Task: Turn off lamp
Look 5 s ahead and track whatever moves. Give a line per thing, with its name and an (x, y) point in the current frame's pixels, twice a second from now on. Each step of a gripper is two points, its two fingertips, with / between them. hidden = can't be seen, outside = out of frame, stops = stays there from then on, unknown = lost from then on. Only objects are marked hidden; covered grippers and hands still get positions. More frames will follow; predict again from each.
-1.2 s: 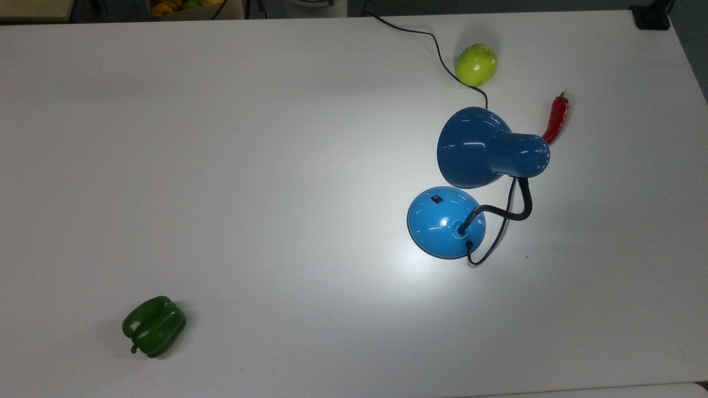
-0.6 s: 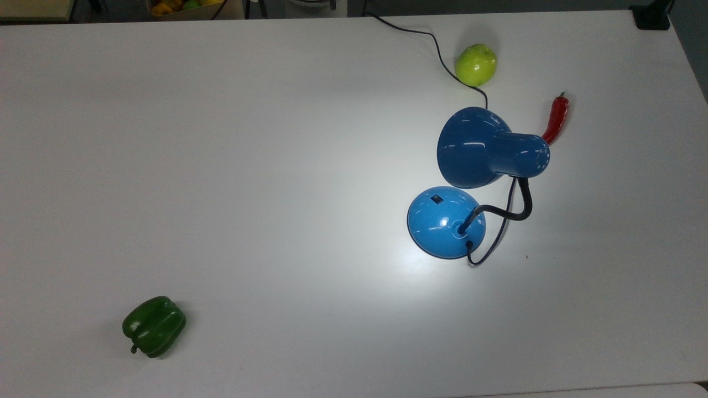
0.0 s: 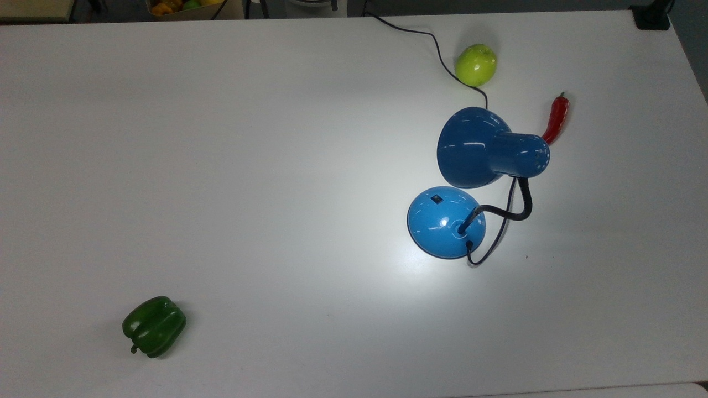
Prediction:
gripper: (272, 17)/(332, 11) (288, 25)/(321, 21) (311, 29)/(315, 28) (326, 37)/(327, 37) (341, 43)/(342, 43) (362, 94)/(362, 94) (395, 136)/(395, 136) (420, 160)/(420, 160) (436, 181)/(436, 181) (433, 193)/(433, 193) (436, 197)/(436, 197)

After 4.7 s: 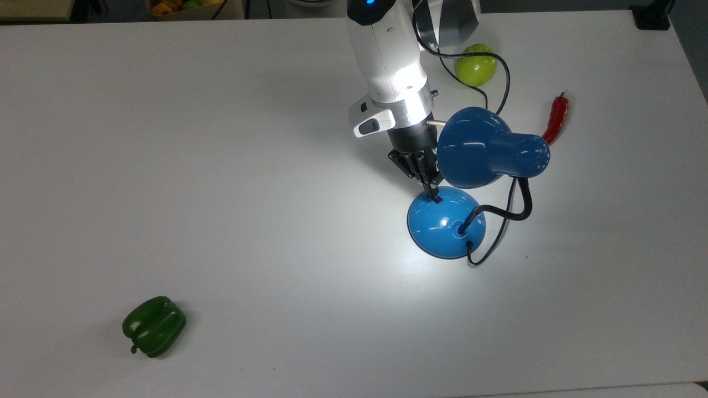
gripper: (434, 196)/(435, 197) (436, 197)/(436, 197) (438, 197)/(438, 197) (438, 198)/(438, 198) (438, 198)/(438, 198) (438, 198)/(438, 198) (437, 199)/(437, 199) (437, 199)/(437, 199) (430, 189)/(431, 190) (398, 162)/(410, 164) (335, 104)/(381, 111)

